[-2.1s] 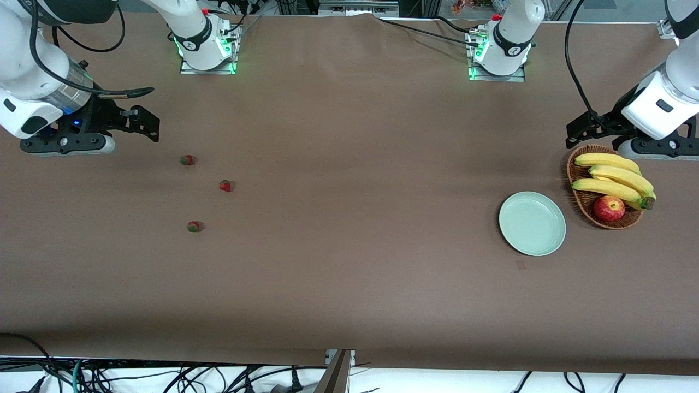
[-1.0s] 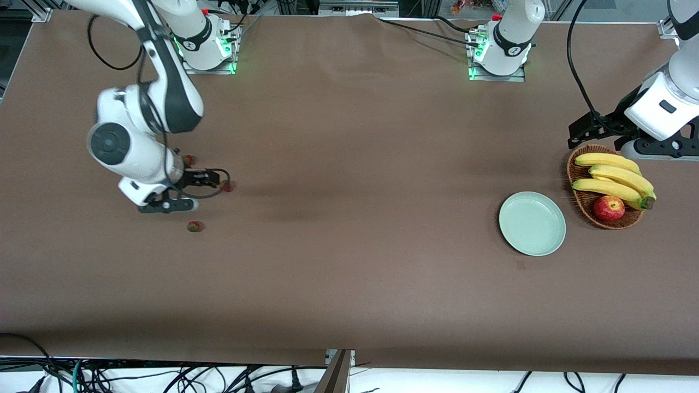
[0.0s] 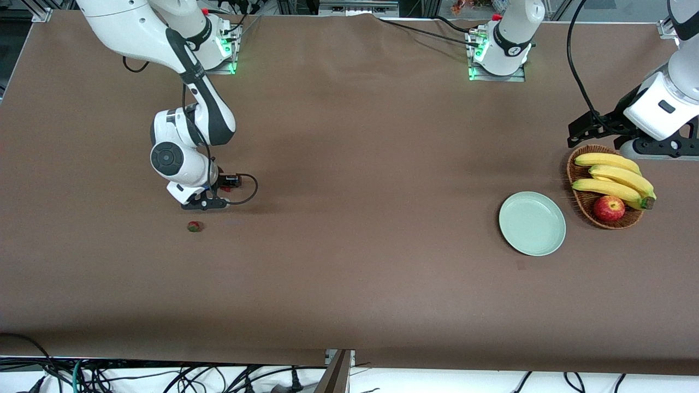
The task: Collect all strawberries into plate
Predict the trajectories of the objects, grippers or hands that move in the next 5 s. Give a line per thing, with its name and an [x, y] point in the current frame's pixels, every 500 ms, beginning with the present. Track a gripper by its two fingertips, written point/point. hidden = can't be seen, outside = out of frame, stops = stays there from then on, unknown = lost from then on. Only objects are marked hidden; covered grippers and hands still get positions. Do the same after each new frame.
red strawberry: [225, 186] [270, 190] [319, 194] [405, 193] [446, 194] [446, 194] [446, 194] hidden hidden hidden hidden
robot's left gripper: [570, 143]/[613, 145] [570, 143]/[612, 144] [570, 143]/[612, 144] [570, 143]/[612, 144] [570, 143]/[612, 144] [565, 136]/[607, 137] [505, 137]/[542, 144] [456, 181]/[487, 190] [430, 193]/[457, 202] [436, 189]/[451, 195] [454, 188]/[464, 192]
robot's right gripper: [216, 186]/[235, 185] [225, 188]/[234, 188] [316, 190]/[326, 192] [405, 189]/[413, 192] [409, 187]/[427, 197] [305, 200]/[331, 208] [186, 223]/[214, 223] [175, 228]/[199, 227] [187, 229]/[202, 229] [204, 223]/[214, 223] [286, 200]/[297, 202]

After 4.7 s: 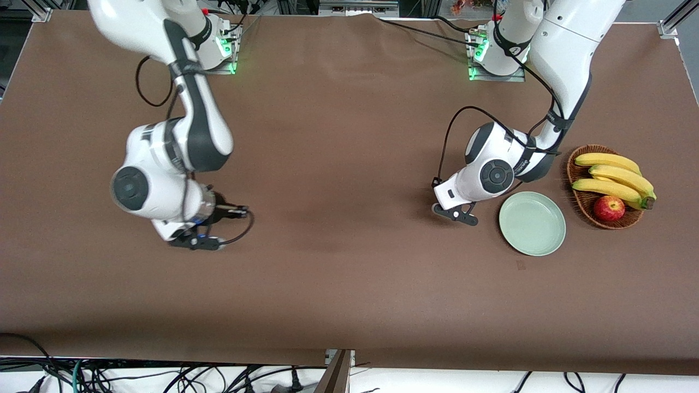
robot's left gripper: [440, 190]/[449, 194] [483, 191]/[494, 196] [526, 207]/[535, 213] [516, 208]/[532, 223] [492, 184]/[519, 200] [465, 161]/[494, 170] [453, 147]/[479, 155] [451, 148]/[471, 154] [458, 152]/[467, 154] [485, 170]/[495, 174] [530, 199]/[540, 204]
robot's right gripper: [232, 215]/[242, 216] [336, 195]/[346, 198] [404, 187]/[411, 192] [385, 190]/[405, 205] [252, 194]/[281, 202] [169, 170]/[196, 172] [166, 156]/[191, 159] [174, 159]/[192, 161] [187, 164]/[196, 165] [227, 185]/[237, 186] [351, 194]/[361, 198]

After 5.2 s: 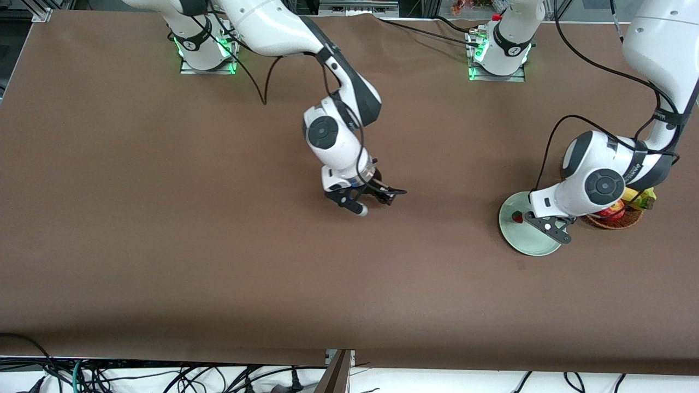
red strawberry: hidden hidden hidden [443, 194] [443, 194] hidden hidden hidden hidden hidden [535, 237]
robot's left gripper: [536, 206]/[545, 212] [532, 211]/[547, 221] [512, 192]/[539, 206] [463, 183]/[493, 186] [431, 188]/[458, 191] [435, 191]/[457, 196] [442, 194]/[451, 195] [482, 199]/[493, 203] [530, 222]/[539, 230] [530, 232]/[543, 248] [537, 208]/[560, 232]
robot's right gripper: [380, 198]/[388, 203] [401, 191]/[418, 205] [335, 191]/[363, 206] [220, 151]/[257, 160] [110, 109]/[150, 113] [91, 105]/[134, 108] [88, 111]/[132, 113] [93, 117]/[136, 120] [88, 122]/[132, 125] [85, 124]/[129, 127] [85, 127]/[129, 130]

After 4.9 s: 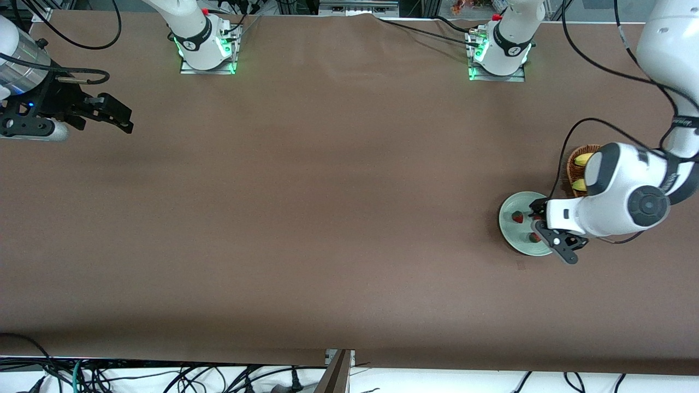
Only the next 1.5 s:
robot's left gripper: [532, 215]/[554, 239] [540, 182]/[571, 203] [550, 166]/[592, 179] [576, 168]/[622, 172]

